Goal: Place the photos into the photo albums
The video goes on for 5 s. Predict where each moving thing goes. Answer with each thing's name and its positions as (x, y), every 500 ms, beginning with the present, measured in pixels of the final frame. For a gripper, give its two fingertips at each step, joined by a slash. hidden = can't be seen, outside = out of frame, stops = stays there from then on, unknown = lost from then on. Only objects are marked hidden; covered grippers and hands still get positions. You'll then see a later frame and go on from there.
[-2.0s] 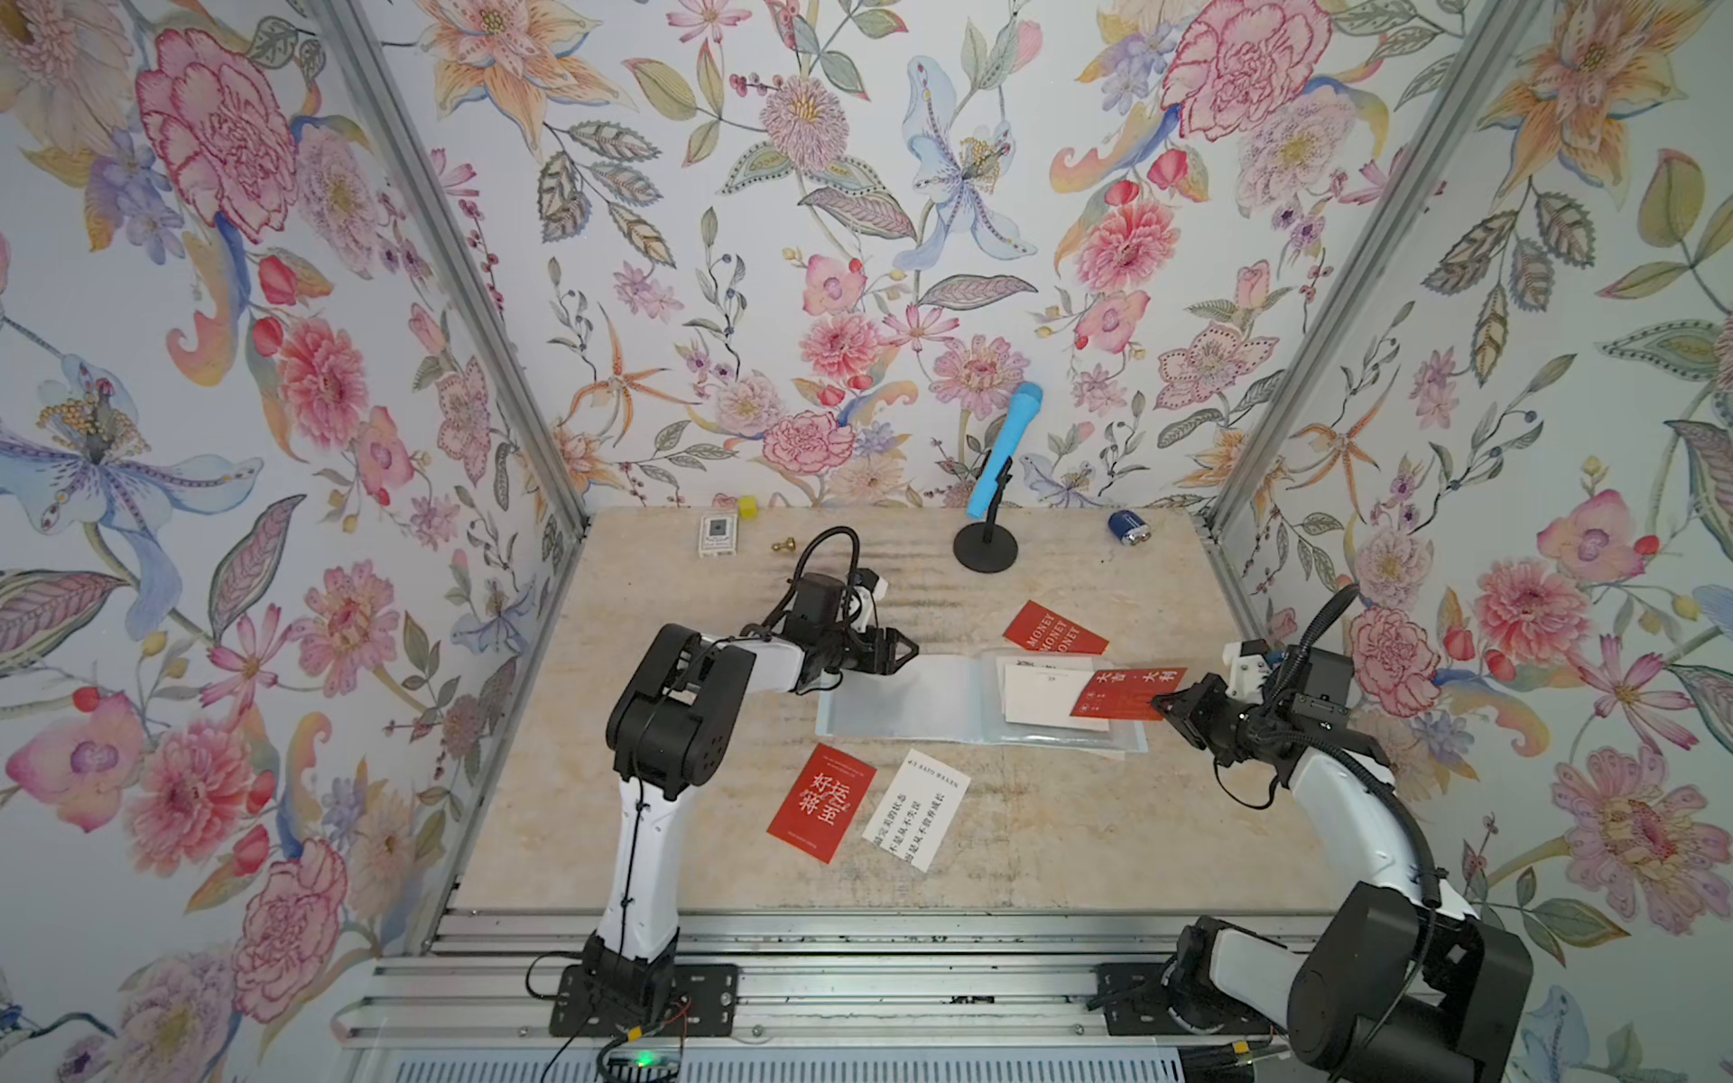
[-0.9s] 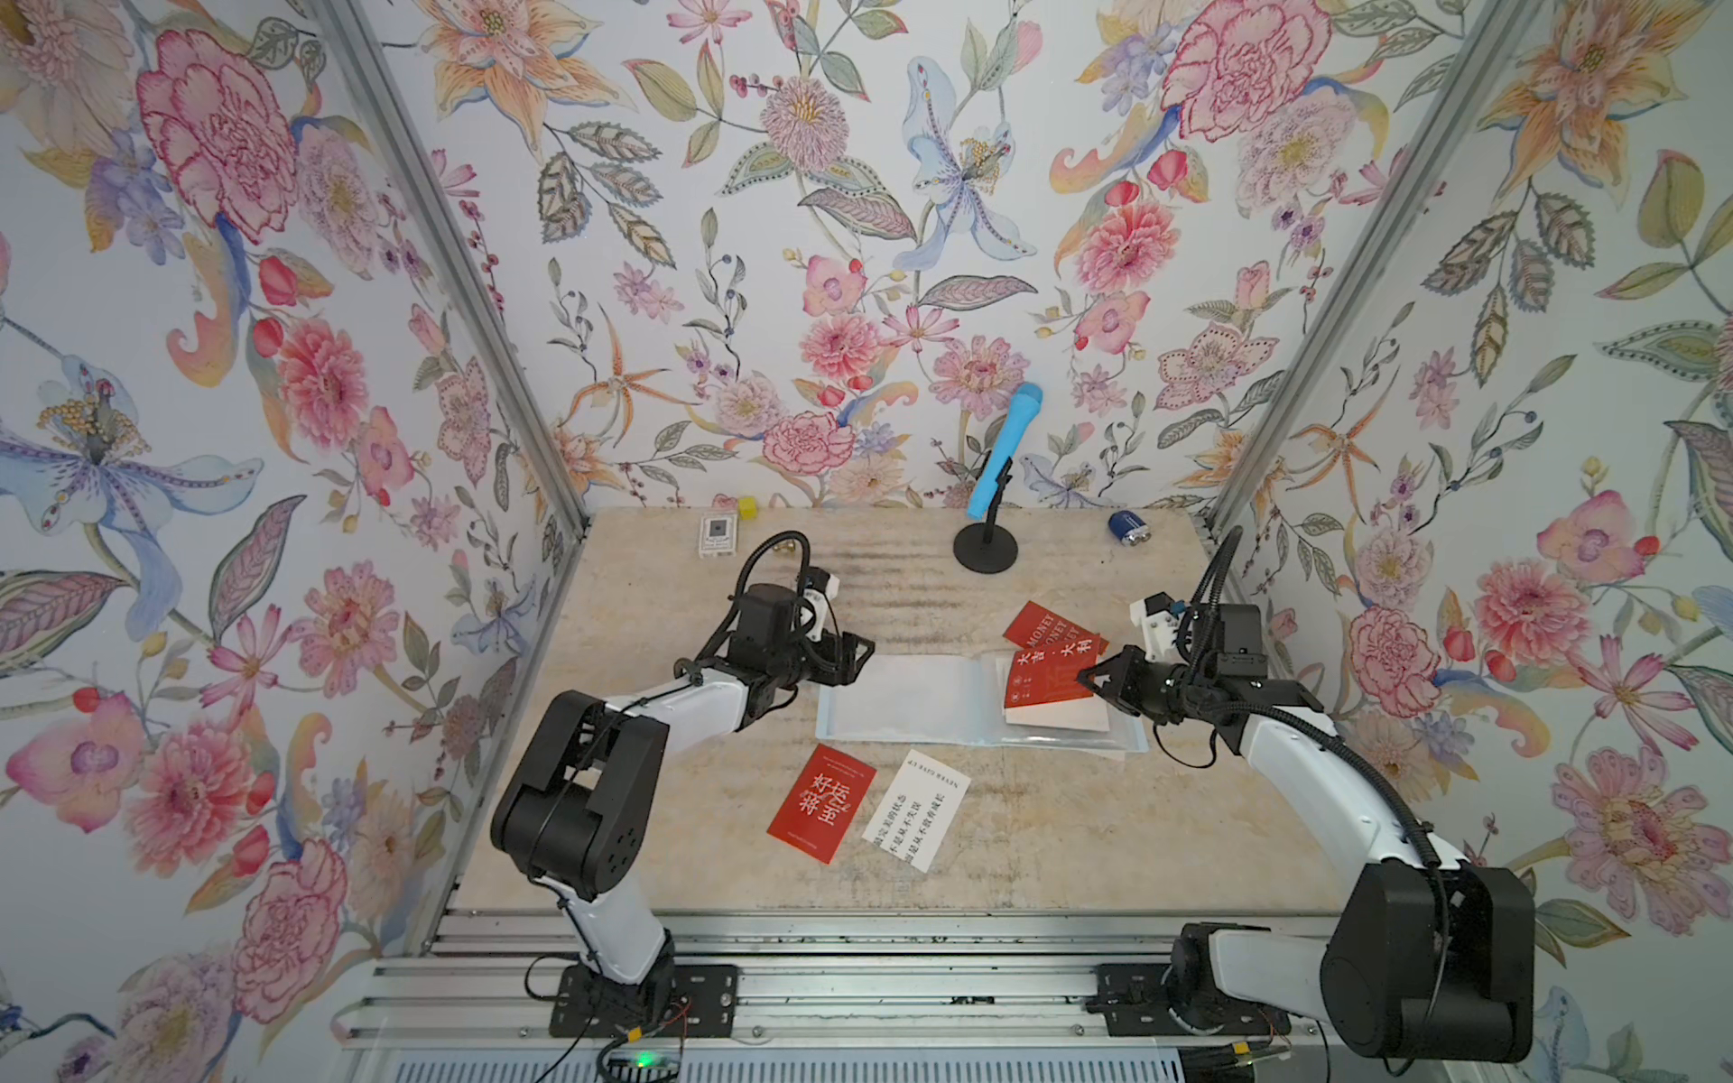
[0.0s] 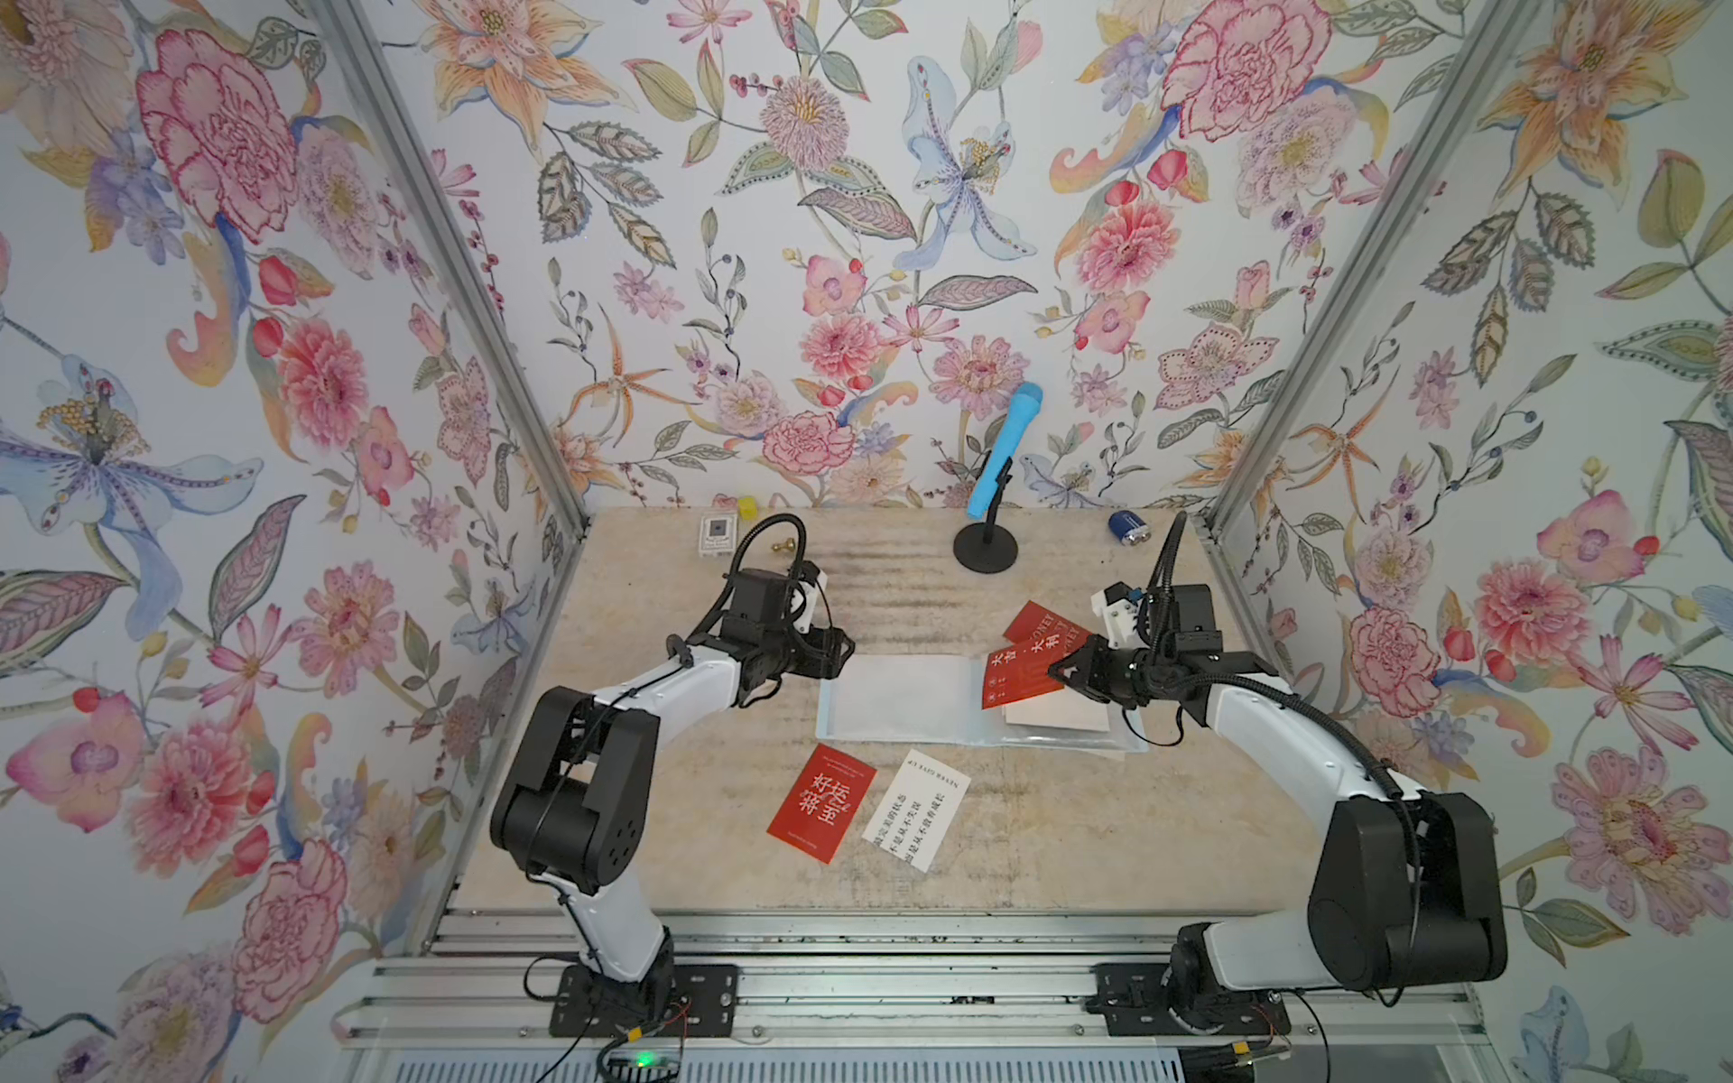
red card with small gold lettering: (1032, 674) (1029, 677) (1025, 681) (1021, 685) (1013, 688) (990, 688) (967, 688) (961, 680) (988, 650) (970, 654) (950, 672)
open photo album with clear sleeves: (980, 701) (980, 701) (978, 701) (976, 701) (971, 702) (950, 704) (929, 707) stops
robot's left gripper: (814, 640)/(852, 647) (812, 640)/(849, 647) (810, 642)/(848, 649) (810, 643)/(848, 650) (810, 646)/(848, 652) (811, 644)/(848, 651) (810, 645)/(848, 652) (803, 644)/(842, 652) (795, 638)/(834, 645) (777, 637)/(814, 636) (752, 680)/(789, 671)
robot's right gripper: (1050, 670)/(1050, 670) (1046, 675)/(1046, 675) (1046, 680)/(1046, 680) (1046, 687)/(1046, 687) (1045, 689)/(1046, 689) (1041, 681)/(1041, 681) (998, 687)/(998, 687) (990, 679)/(991, 679) (1005, 654)/(1005, 654) (993, 658)/(994, 659) (975, 674)/(976, 674)

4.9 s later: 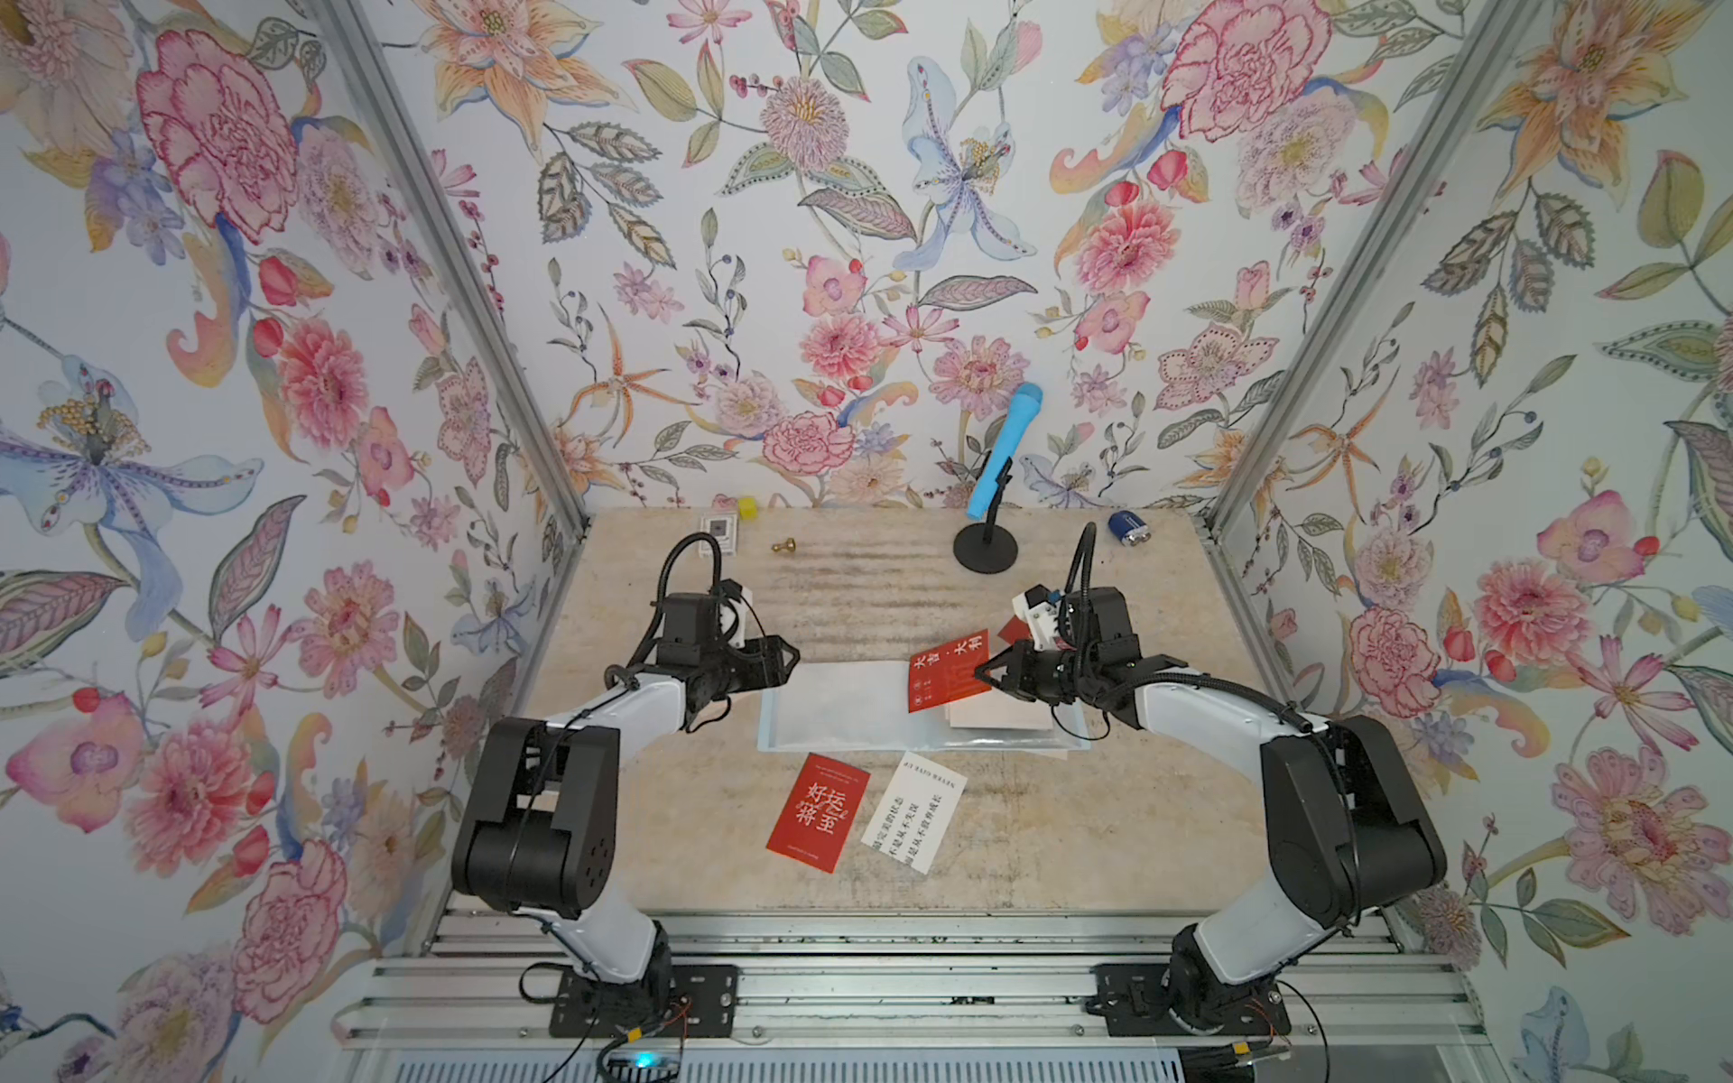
robot's left gripper: (760, 661)/(797, 654) (752, 708)/(787, 696) (756, 707)/(789, 695) stops

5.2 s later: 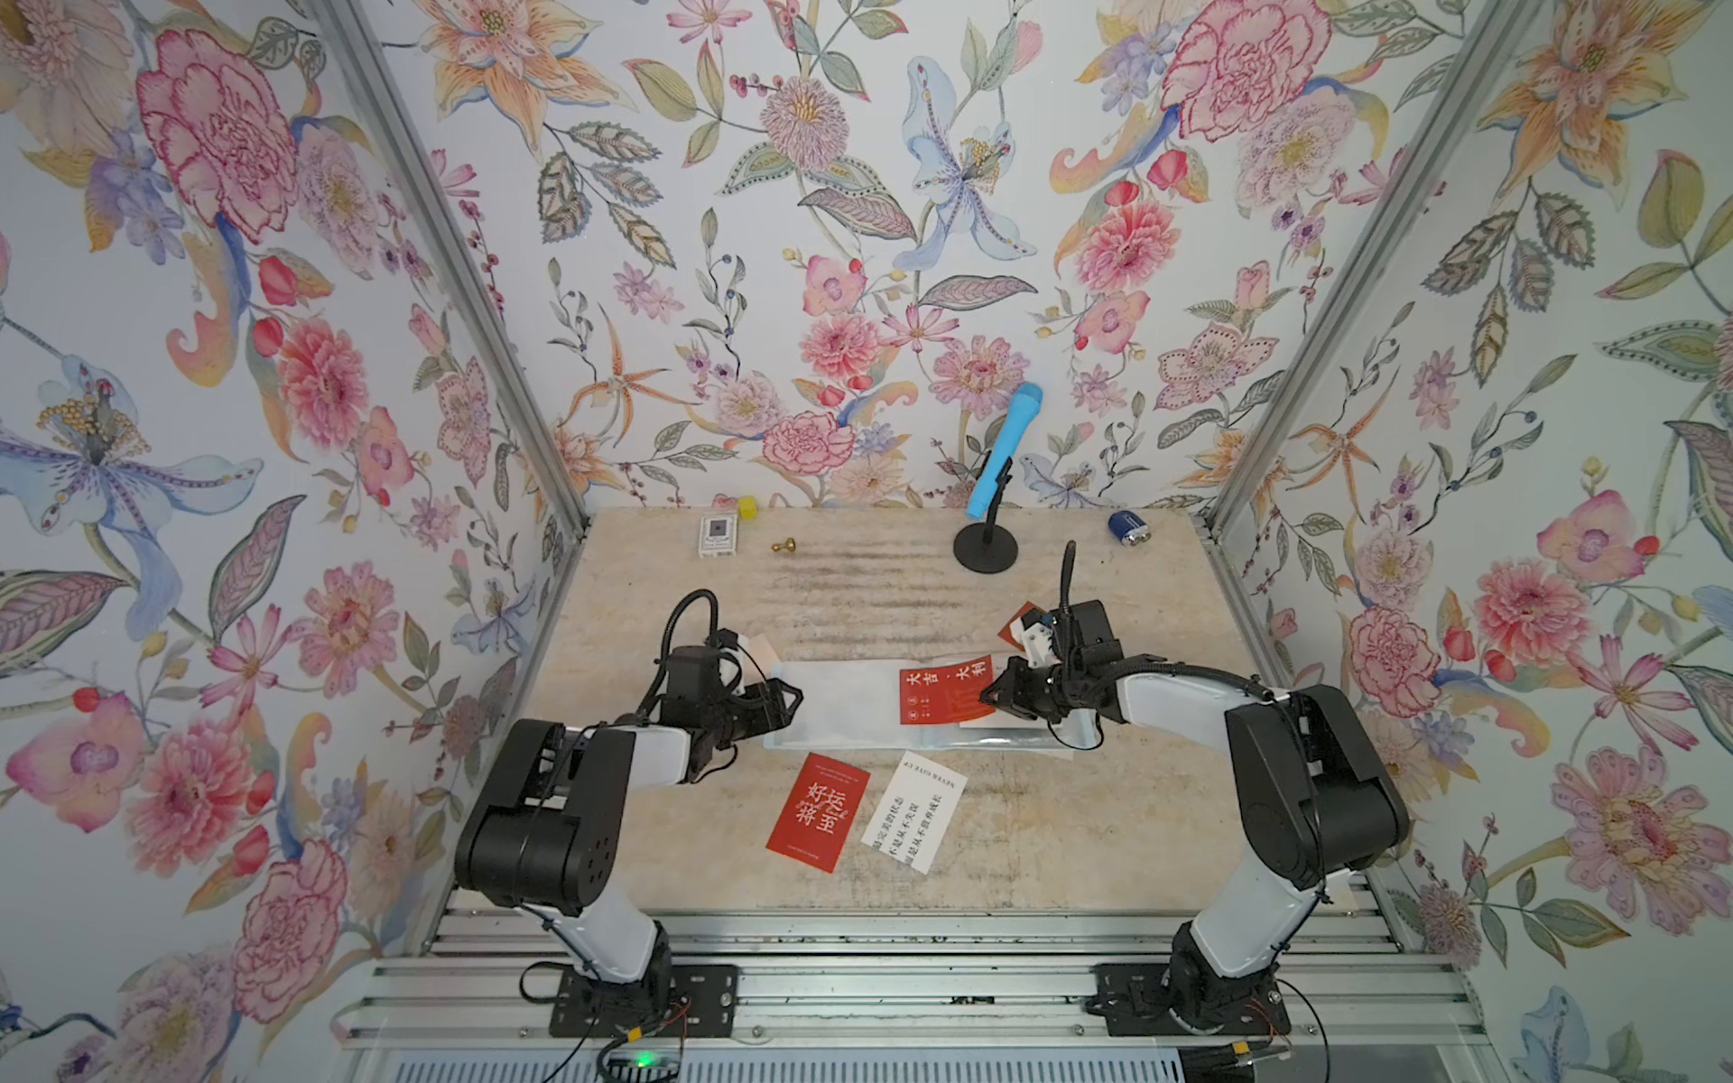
red card with small gold lettering: (948, 690) (904, 696) (878, 701) (873, 701) (871, 701) (869, 701) stops
robot's left gripper: (768, 707)/(802, 696) (773, 706)/(807, 697) (773, 707)/(807, 697) (772, 707)/(807, 698) (768, 708)/(804, 698) (766, 713)/(802, 703) (765, 715)/(801, 705) (764, 711)/(800, 701) (774, 695)/(811, 687) (835, 665)/(872, 663) (887, 673)/(924, 674)
robot's right gripper: (981, 697)/(982, 697) (939, 699)/(941, 700) (913, 694)/(928, 700) (931, 682)/(943, 686) (908, 704)/(921, 707) (917, 693)/(921, 694) (913, 711)/(915, 711) (901, 706)/(903, 706) (1005, 682)/(1008, 683) (1060, 675)/(1065, 679) (1091, 695)/(1103, 706)

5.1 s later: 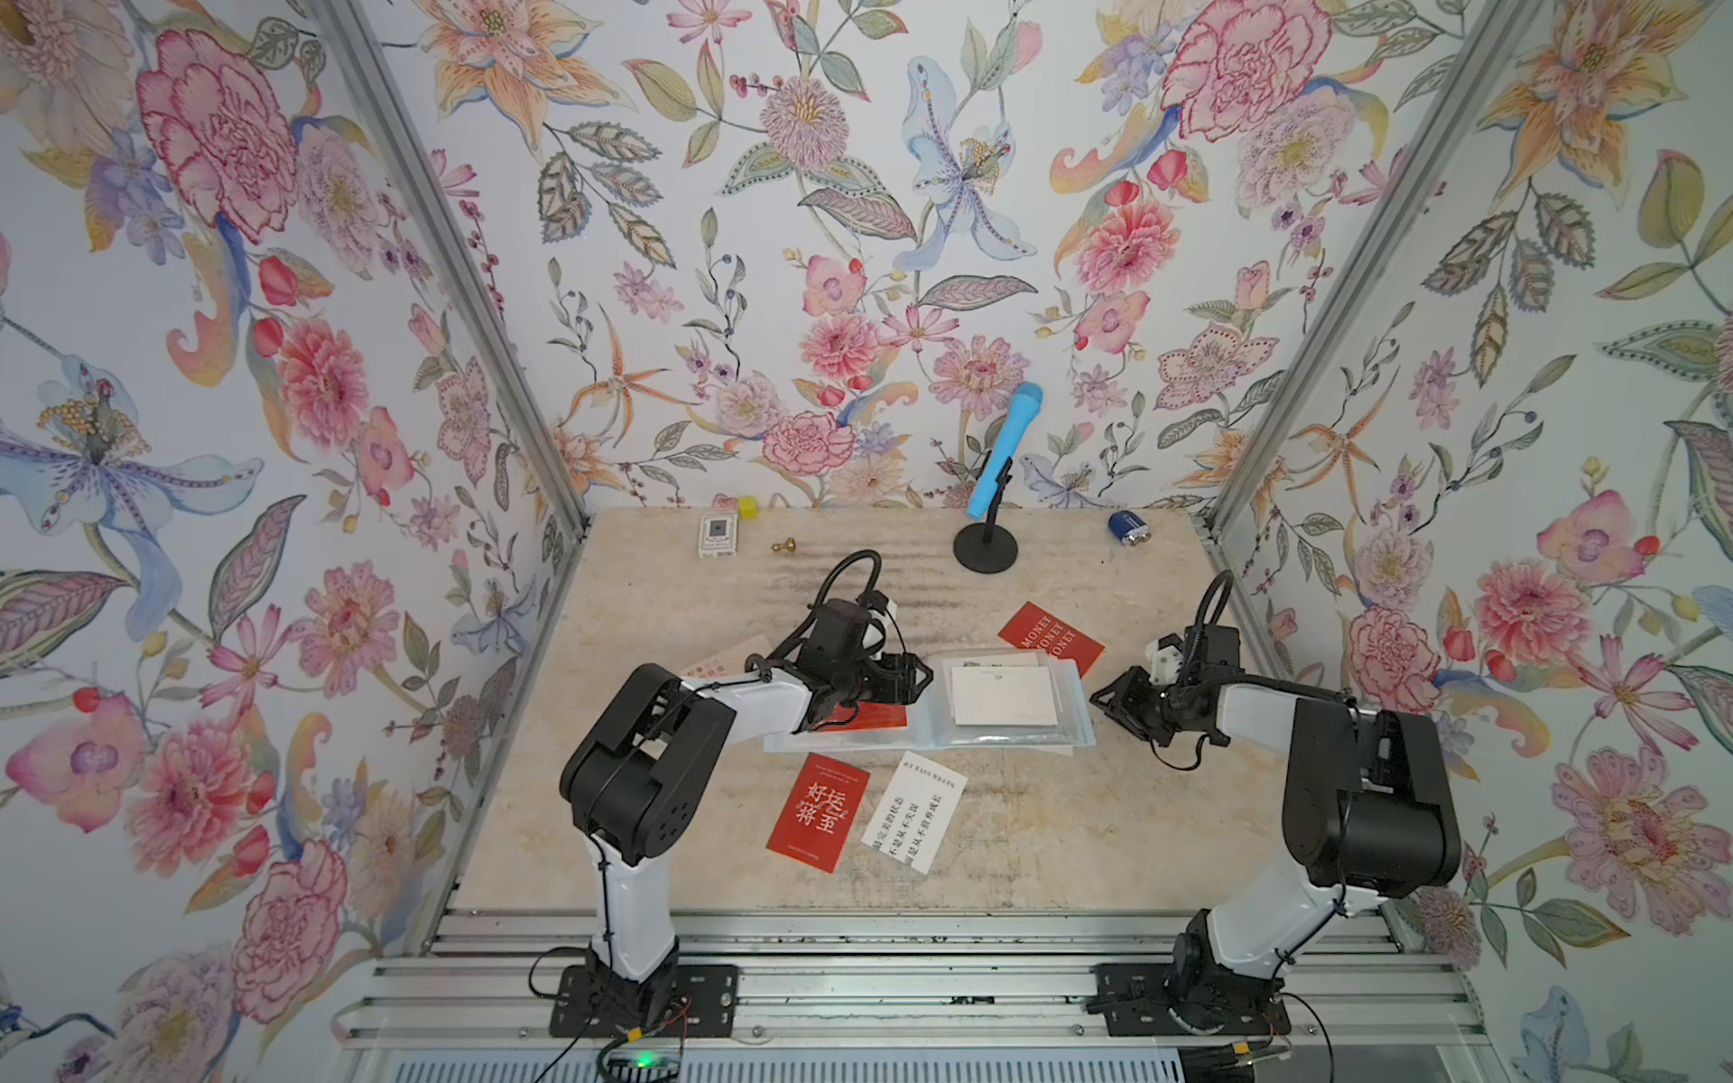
red card with small gold lettering: (856, 701) (856, 701) (856, 703) (856, 707) (851, 719) (838, 726) (823, 727) (806, 725) (787, 717) stops
open photo album with clear sleeves: (926, 704) (926, 704) (924, 702) (920, 701) (910, 698) (888, 699) (869, 703) (855, 702) (842, 699) stops
robot's left gripper: (895, 674)/(932, 676) (899, 688)/(935, 690) (898, 689)/(934, 691) (898, 689)/(934, 692) (893, 689)/(929, 691) (872, 689)/(909, 690) (864, 689)/(901, 690) (857, 689)/(895, 690) (828, 692)/(867, 690) (757, 665)/(798, 656) (697, 676)/(737, 657)
robot's right gripper: (1092, 699)/(1105, 711) (1078, 706)/(1092, 719) (1069, 706)/(1082, 720) (1064, 671)/(1071, 686) (1026, 655)/(1032, 664) (993, 622)/(999, 630) (975, 614)/(976, 615) (973, 626)/(975, 628) (966, 631)/(967, 632) (966, 625)/(979, 636) (967, 594)/(988, 602)

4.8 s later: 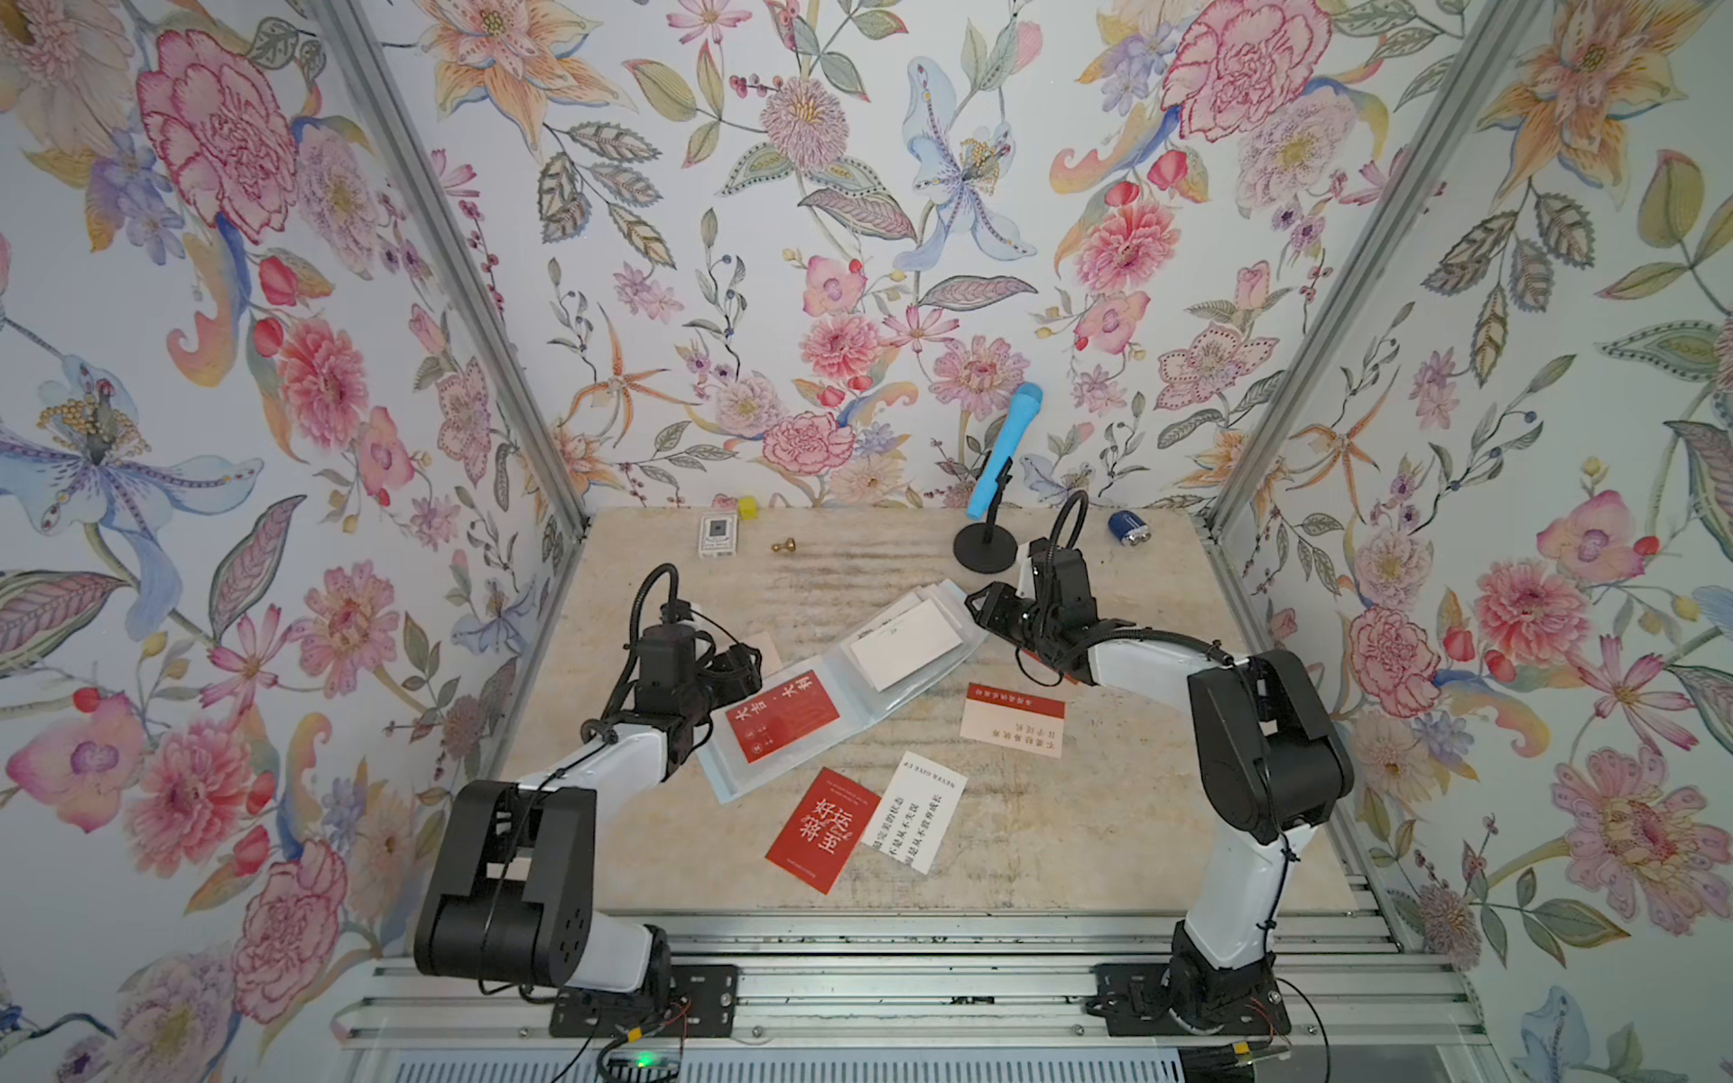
robot's left gripper: (717, 670)/(758, 654) (688, 686)/(727, 665) (693, 690)/(728, 668) (692, 695)/(727, 672) (694, 689)/(728, 667) (692, 689)/(727, 667) (693, 688)/(727, 667) (694, 687)/(728, 667) (682, 685)/(720, 665) stops
robot's right gripper: (967, 600)/(985, 609) (954, 582)/(975, 589) (792, 615)/(811, 618) (771, 633)/(791, 637) (759, 640)/(780, 644) (751, 640)/(771, 646) (740, 628)/(758, 637) (736, 629)/(750, 637) (763, 639)/(781, 645) (751, 644)/(770, 649) (743, 645)/(761, 651)

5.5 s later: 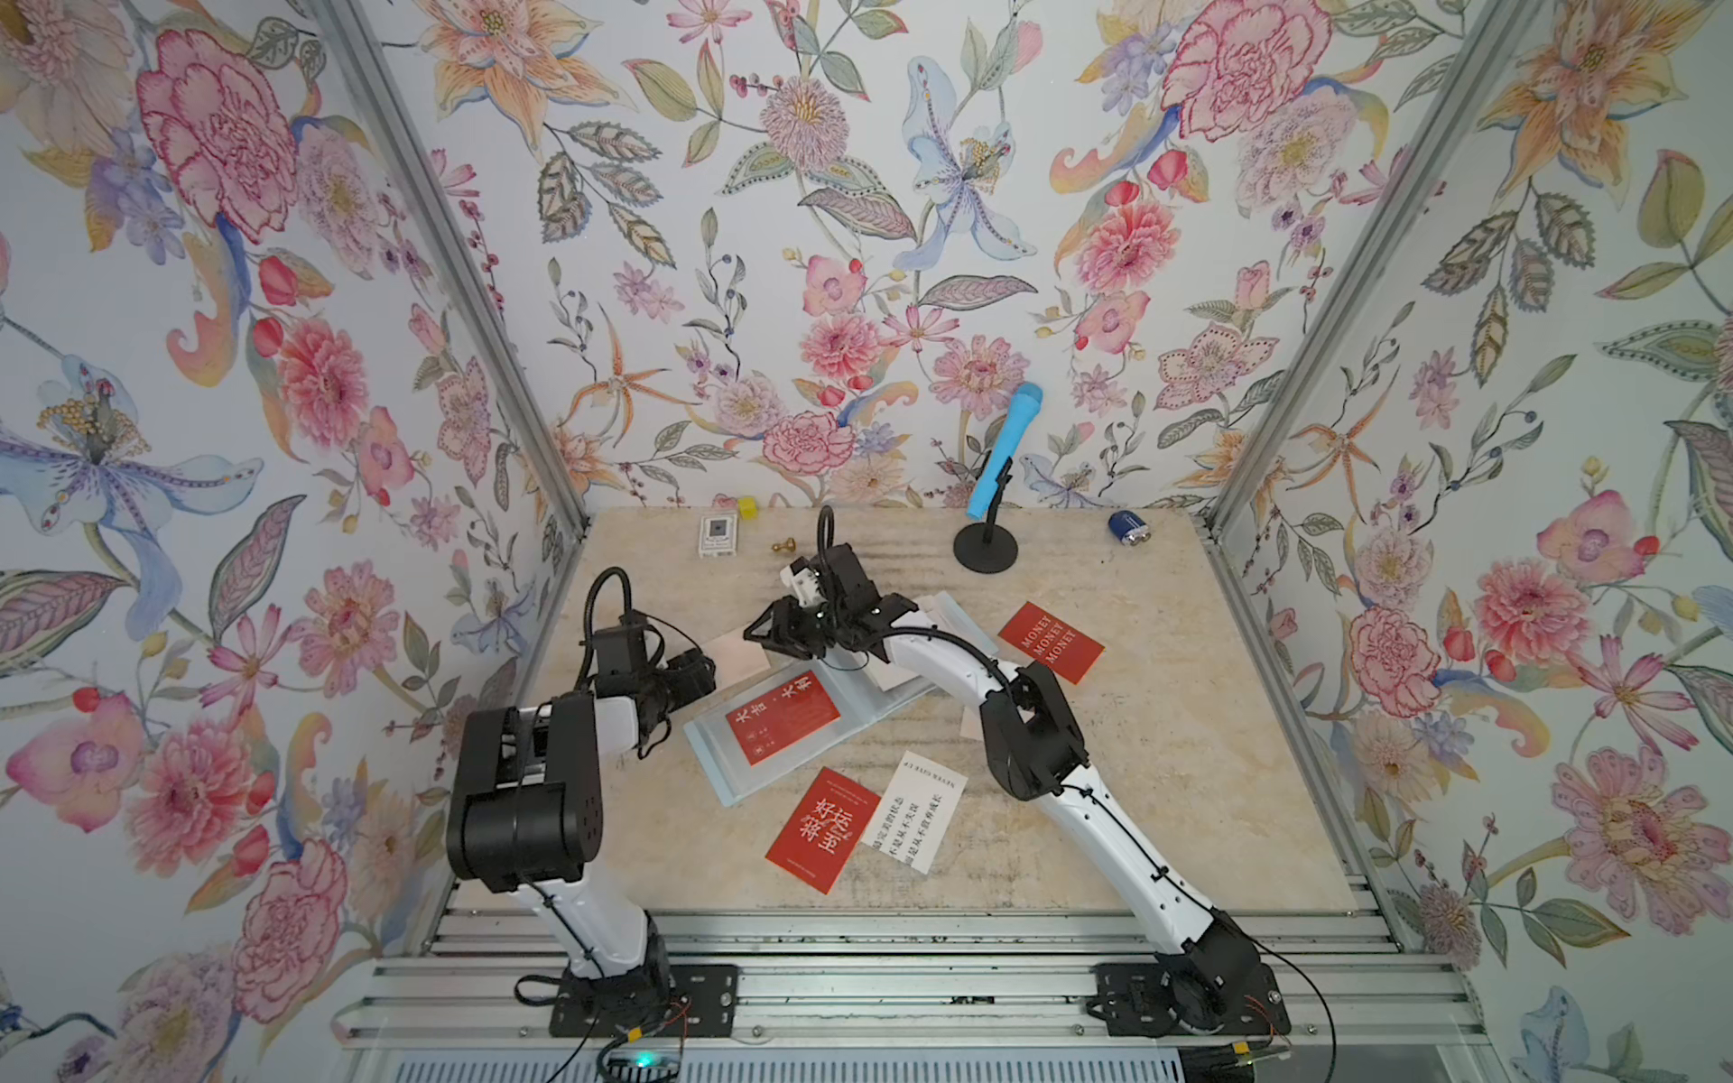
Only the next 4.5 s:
pale pink card: (720, 666) (714, 654) (714, 652) (725, 663) (750, 635) (805, 632) (868, 645) (883, 646) (877, 656) (875, 661)
robot's left gripper: (676, 684)/(714, 666) (679, 684)/(717, 666) (680, 684)/(717, 666) (679, 686)/(717, 667) (680, 663)/(718, 646) (722, 651)/(746, 640) (783, 661)/(801, 653) (816, 680)/(821, 666) (837, 681)/(841, 669) (842, 664)/(844, 659)
robot's right gripper: (741, 635)/(757, 644) (720, 618)/(734, 627) (732, 635)/(741, 642) (753, 651)/(753, 652) (771, 618)/(772, 618) (836, 614)/(836, 614) (900, 645)/(900, 645) (924, 632)/(924, 632) (911, 648)/(911, 648) (909, 652)/(909, 653)

